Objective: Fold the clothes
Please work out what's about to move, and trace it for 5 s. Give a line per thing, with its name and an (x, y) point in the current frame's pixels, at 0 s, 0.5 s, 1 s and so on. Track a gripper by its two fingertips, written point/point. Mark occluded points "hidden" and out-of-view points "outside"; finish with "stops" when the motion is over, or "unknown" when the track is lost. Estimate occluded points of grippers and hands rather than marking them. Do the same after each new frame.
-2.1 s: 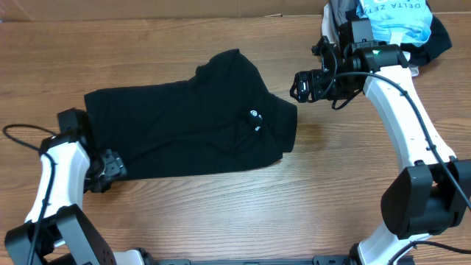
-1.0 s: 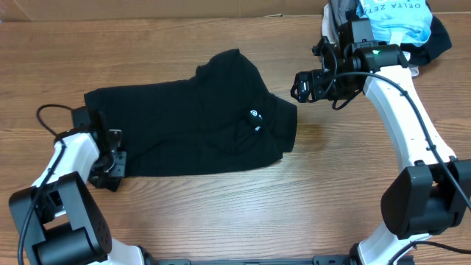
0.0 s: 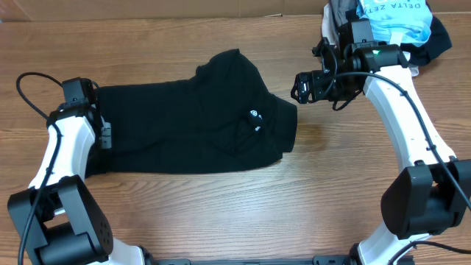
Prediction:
robot's left gripper: (79, 145)/(97, 145) (86, 69)/(101, 66) (93, 82)/(121, 77) (87, 92)/(112, 86) (85, 96)/(102, 92) (84, 96)/(104, 91) (103, 99)/(104, 99) (98, 99)/(98, 99) stops
robot's right gripper: (293, 95)/(325, 93) (292, 41)/(330, 32) (273, 64)/(308, 51) (270, 69)/(305, 56) (262, 68)/(294, 56) (256, 51)/(288, 38) (251, 47)/(282, 35) (235, 56)/(259, 46) (235, 63)/(246, 59) (253, 70)/(253, 70) (263, 84)/(263, 84)

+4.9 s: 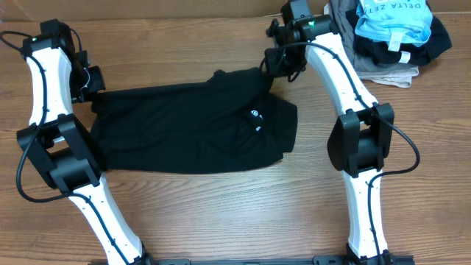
black t-shirt: (197, 126) (197, 128) (197, 127) (197, 126) (199, 116) (204, 105) (215, 112) (218, 113) (216, 114) (203, 114) (205, 112)
robot's left gripper: (97, 99)/(97, 99) (96, 98)/(97, 98) (96, 98)/(97, 98) (96, 97)/(96, 97) (94, 92)/(94, 92) (99, 87)/(99, 87) (119, 122)/(119, 122) (108, 132)/(132, 125) (111, 136)/(134, 130) (109, 129)/(110, 128) (135, 100)/(136, 100)
robot's right gripper: (269, 76)/(269, 76) (240, 105)/(258, 98) (245, 80)/(268, 70) (258, 73)/(261, 73) (258, 44)/(258, 44) (281, 60)/(281, 59) (284, 90)/(304, 89) (285, 89)/(313, 90) (287, 90)/(315, 90) (287, 86)/(302, 87) (280, 84)/(294, 85)

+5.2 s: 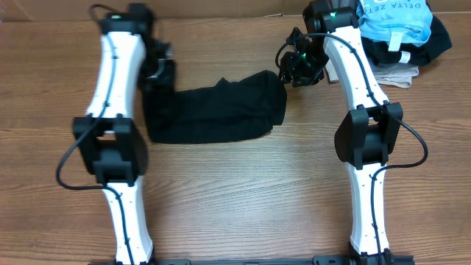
black t-shirt: (212, 112) (230, 110) (228, 110) (226, 109) (226, 109) (244, 106) (263, 104) (247, 108) (239, 110) (241, 110) (236, 109)
robot's left gripper: (169, 91)/(170, 91) (210, 82)/(232, 85) (186, 63)/(221, 66) (139, 57)/(176, 54) stops
robot's right gripper: (280, 84)/(294, 85) (307, 73)/(324, 78) (295, 74)/(314, 78) (271, 104)/(288, 105) (286, 107)/(286, 107) (325, 81)/(325, 81) (266, 80)/(266, 80) (203, 111)/(204, 111) (196, 112)/(219, 102) (251, 87)/(282, 82) (237, 93)/(247, 90)

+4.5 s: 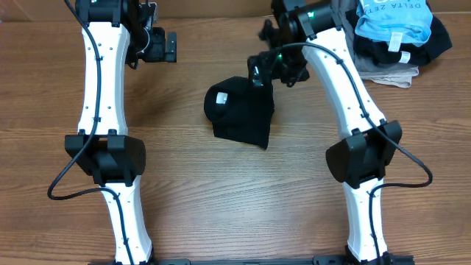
black t-shirt: (241, 110) (236, 109) (223, 108) (237, 108) (252, 108) (263, 107) (284, 105) (284, 105) (284, 105) (283, 104) (288, 105)
robot's left gripper: (139, 60)/(176, 57) (139, 59)/(175, 57) (139, 59)/(176, 57) (139, 58)/(175, 56) (139, 54)/(175, 52) (140, 54)/(176, 52) (142, 58)/(177, 56) (135, 54)/(170, 51) (115, 58)/(150, 52) (119, 71)/(154, 65) (121, 74)/(155, 68)
robot's right gripper: (251, 87)/(282, 82) (237, 93)/(247, 90) (216, 88)/(216, 88) (204, 107)/(233, 99) (242, 104)/(273, 99) (254, 106)/(285, 103) (282, 93)/(315, 92) (249, 94)/(281, 86) (252, 108)/(278, 104) (245, 107)/(268, 102) (272, 105)/(272, 105)

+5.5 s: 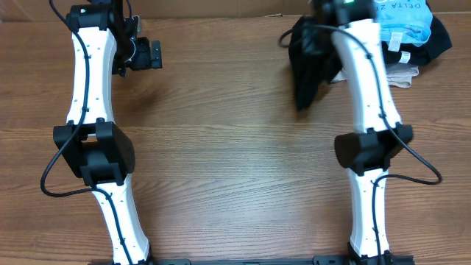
black t-shirt: (313, 59) (397, 33) (442, 22) (431, 14) (410, 11) stops
light blue printed t-shirt: (394, 20) hidden (392, 21) (391, 23) (388, 27) stops
robot's left gripper: (127, 70)/(161, 65) (127, 67)/(161, 62) (132, 72)/(164, 67) (131, 61)/(163, 56) stops
robot's right gripper: (326, 45)/(327, 45) outside outside outside outside (357, 6)/outside outside (314, 23)/(348, 22) (323, 36)/(360, 35) (356, 102)/(406, 94) (339, 146)/(381, 140)

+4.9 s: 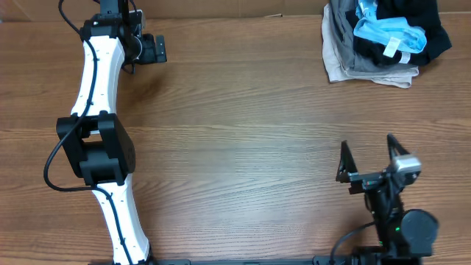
robot's left gripper: (133, 59)/(165, 54) (133, 59)/(165, 54) (133, 59)/(165, 54) (139, 57)/(172, 53) (145, 1)/(191, 7) (140, 106)/(179, 108) (127, 142)/(167, 143) (128, 156)/(166, 155) stops
robot's right gripper: (343, 142)/(387, 136) (334, 151)/(372, 146) stops

